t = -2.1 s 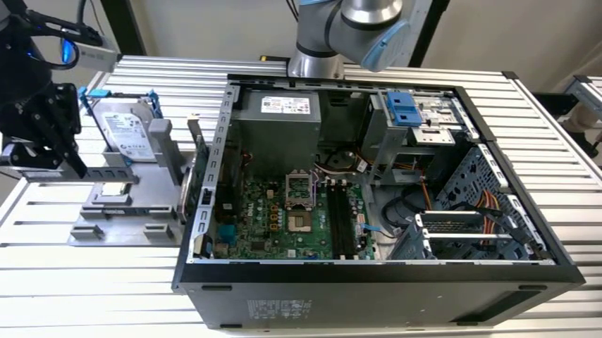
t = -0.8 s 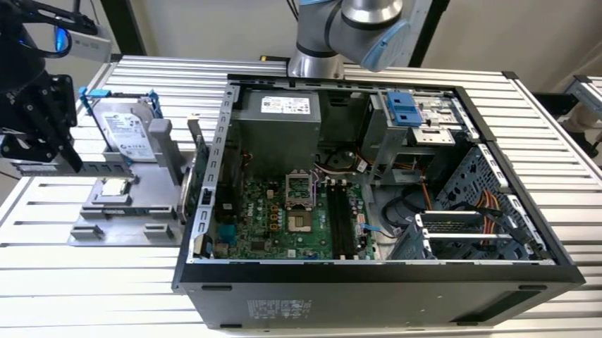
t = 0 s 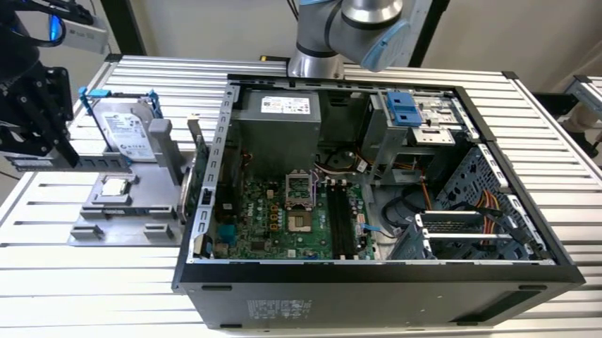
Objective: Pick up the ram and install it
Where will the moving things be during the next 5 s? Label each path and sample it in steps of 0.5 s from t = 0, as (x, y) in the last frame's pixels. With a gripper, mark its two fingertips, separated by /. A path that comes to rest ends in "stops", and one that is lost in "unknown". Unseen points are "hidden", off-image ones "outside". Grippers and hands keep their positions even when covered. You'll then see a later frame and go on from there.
RAM stick: (69, 163) (67, 161) (65, 158) (63, 156) (62, 154) (64, 154) (71, 154) (80, 154) (90, 154) (102, 154) (115, 154)
gripper: (69, 163)/(69, 163) (66, 159)/(66, 159) (64, 156)/(64, 156) (62, 154)/(62, 154) (61, 153)/(61, 153) (62, 152)/(62, 152) (70, 153)/(70, 153) (80, 153)/(80, 153) (89, 153)/(89, 153) (101, 153)/(101, 153) (114, 153)/(114, 153)

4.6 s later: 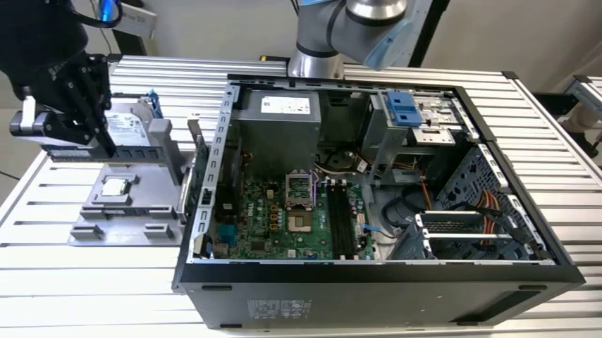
RAM stick: (104, 154) (117, 154) (130, 154) (143, 155) (155, 155) (165, 155) (177, 155) (190, 155) (201, 155) (212, 156) (224, 156)
gripper: (103, 153)/(103, 153) (116, 153)/(116, 153) (129, 153)/(129, 153) (142, 154)/(142, 154) (154, 154)/(154, 154) (167, 154)/(167, 154) (179, 154)/(179, 154) (191, 154)/(191, 154) (202, 154)/(202, 154) (213, 154)/(213, 154) (224, 154)/(224, 154)

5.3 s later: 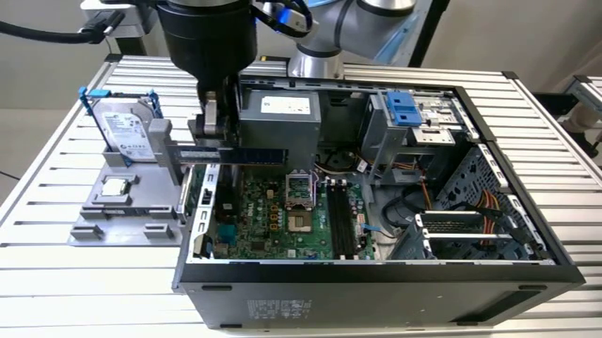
RAM stick: (230, 156) (241, 156) (251, 156) (261, 156) (270, 156) (280, 156) (290, 156) (300, 156) (310, 156) (320, 156) (330, 157)
gripper: (230, 154)/(230, 154) (241, 155)/(241, 155) (251, 155)/(251, 155) (261, 155)/(261, 155) (270, 155)/(270, 155) (280, 155)/(280, 155) (290, 155)/(290, 155) (300, 155)/(300, 155) (309, 155)/(309, 155) (319, 155)/(319, 155) (329, 155)/(329, 155)

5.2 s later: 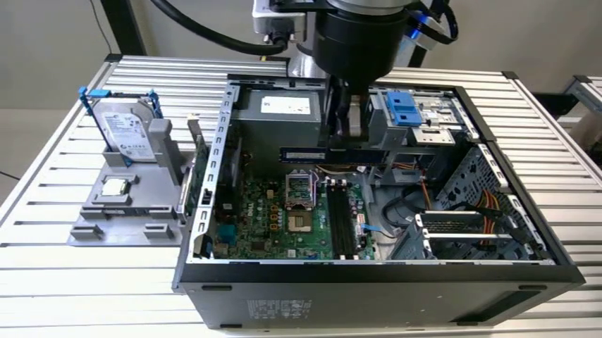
RAM stick: (334, 157) (342, 156) (351, 155) (360, 154) (368, 153) (374, 150) (377, 146) stops
gripper: (333, 156)/(333, 156) (341, 156)/(341, 156) (353, 156)/(353, 156) (366, 155)/(366, 155) (372, 153)/(372, 153) (372, 150)/(372, 150) (376, 145)/(376, 145) stops

